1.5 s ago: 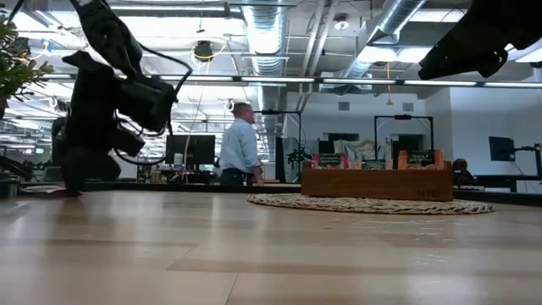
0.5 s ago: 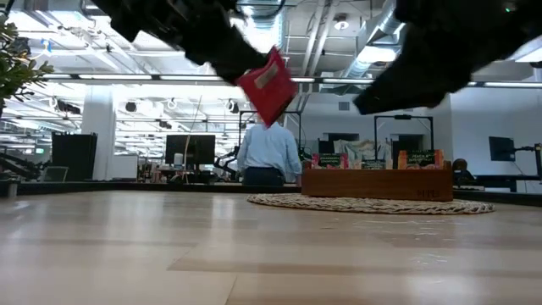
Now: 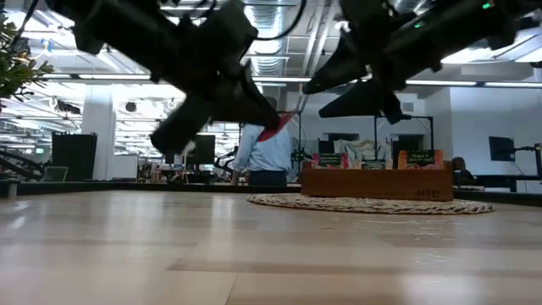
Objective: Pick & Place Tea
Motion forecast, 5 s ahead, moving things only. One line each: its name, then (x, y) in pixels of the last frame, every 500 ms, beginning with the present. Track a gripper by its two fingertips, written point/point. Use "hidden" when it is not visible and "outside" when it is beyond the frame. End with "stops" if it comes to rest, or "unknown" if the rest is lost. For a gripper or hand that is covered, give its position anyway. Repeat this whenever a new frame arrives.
red tea packet: (274, 125) (282, 127) (291, 129) (306, 137) (320, 148) (323, 149) (324, 151) (326, 154) (328, 157) (332, 160) (333, 162)
robot's left gripper: (277, 122)/(277, 122) (289, 125)/(289, 125) (294, 120)/(294, 120) (281, 104)/(280, 114) (259, 96)/(259, 108) (257, 100)/(256, 112) stops
robot's right gripper: (306, 92)/(319, 113) (299, 101)/(310, 114) (298, 121)/(299, 123) (312, 126)/(312, 126) (316, 126)/(316, 126) (320, 126)/(320, 126) (322, 138)/(322, 138) (322, 142)/(325, 140) (313, 128)/(314, 128) (313, 126)/(315, 126) (324, 140)/(331, 145)

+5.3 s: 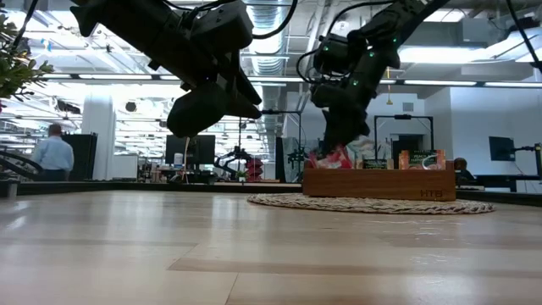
red tea packet: (331, 163) (325, 141) (335, 145) (333, 158) (331, 163) (333, 170) stops
robot's right gripper: (324, 153)/(328, 156) (322, 133)/(322, 133) (335, 137)/(335, 137) (333, 157)/(333, 157) (330, 132)/(334, 129) (329, 159)/(330, 159) (347, 113)/(348, 113) outside outside (460, 152)/(460, 153) (499, 202)/(478, 197)

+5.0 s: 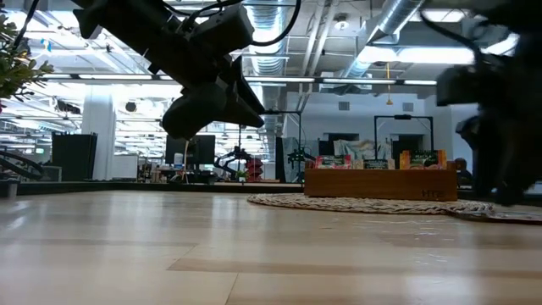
tan tea packet: (501, 217) (513, 221) (503, 203) (425, 162) (400, 144) (386, 155) (370, 172) (371, 158) (386, 154) (375, 101) (357, 35)
robot's left gripper: (263, 112)/(262, 123) (266, 112)/(264, 122) (269, 115)/(267, 124) (324, 129)/(322, 130) (368, 154)/(373, 154) (377, 162)/(378, 163) (347, 200)/(347, 200) (346, 192)/(346, 192) (332, 175)/(333, 175) (326, 119)/(328, 120) (336, 57)/(340, 44)
robot's right gripper: (499, 202)/(478, 197) (530, 222)/(505, 221) (507, 179)/(505, 180) (430, 131)/(430, 131) (418, 122)/(418, 122) (414, 117)/(414, 117) (424, 129)/(416, 140) (363, 138)/(354, 139) (358, 122)/(358, 122) (405, 95)/(405, 95) (362, 13)/(362, 13)

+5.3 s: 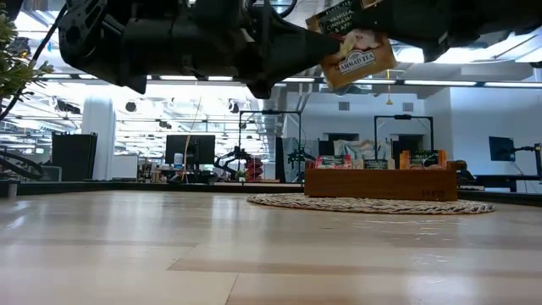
tan tea packet: (351, 42) (359, 118) (364, 122) (368, 120) (383, 131) (381, 141) (378, 151) (376, 160) (375, 165) (374, 169) (373, 174)
robot's left gripper: (337, 46)/(338, 42) (344, 113)/(344, 113) (349, 120)/(349, 120) (340, 116)/(342, 115) (301, 120)/(306, 125) (298, 125)/(302, 130) (298, 125)/(303, 129) (298, 125)/(302, 130) (297, 126)/(301, 130) (252, 74)/(252, 74) (201, 63)/(201, 63)
robot's right gripper: (354, 24)/(354, 24) (377, 8)/(375, 19) (359, 95)/(356, 99) (370, 107)/(370, 107) (384, 118)/(384, 118) (378, 154)/(378, 154) (376, 144)/(376, 144) (375, 147)/(375, 147) (374, 126)/(375, 123) (412, 69)/(411, 71) (410, 71)/(410, 71)

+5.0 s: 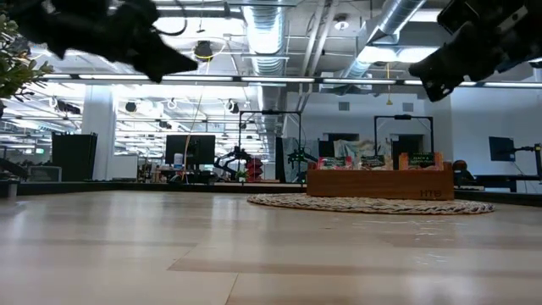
robot's left gripper: (201, 63)/(201, 63) (161, 65)/(161, 65) (144, 84)/(144, 84) (147, 79)/(147, 79) (145, 87)/(145, 87) (145, 88)/(145, 88) (138, 63)/(138, 63) (136, 66)/(136, 66) (134, 72)/(134, 72) stops
robot's right gripper: (410, 71)/(410, 71) (427, 58)/(427, 58) (441, 62)/(441, 62) (435, 60)/(435, 60) (423, 78)/(423, 78) (423, 78)/(423, 78) (430, 71)/(430, 71) stops

